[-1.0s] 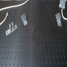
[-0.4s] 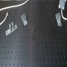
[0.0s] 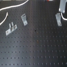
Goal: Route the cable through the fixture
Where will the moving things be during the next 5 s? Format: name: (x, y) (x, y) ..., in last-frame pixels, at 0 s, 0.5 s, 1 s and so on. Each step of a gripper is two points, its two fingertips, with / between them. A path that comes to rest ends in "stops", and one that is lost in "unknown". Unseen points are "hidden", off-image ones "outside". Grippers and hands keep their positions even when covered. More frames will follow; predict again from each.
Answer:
white cable with red mark: (61, 10) (58, 9) (57, 11) (56, 9) (55, 6) (55, 6) (61, 7) (63, 7) (62, 8) (59, 10) (57, 11)
robot gripper: (61, 8)/(62, 6) (59, 11)/(60, 10) (58, 15)/(59, 14) (56, 11)/(57, 10) (54, 7)/(55, 6) (54, 7)/(55, 6) (59, 6)/(60, 5) (63, 6)/(64, 5) (61, 8)/(62, 7) (59, 10)/(60, 9) (56, 12)/(57, 11)

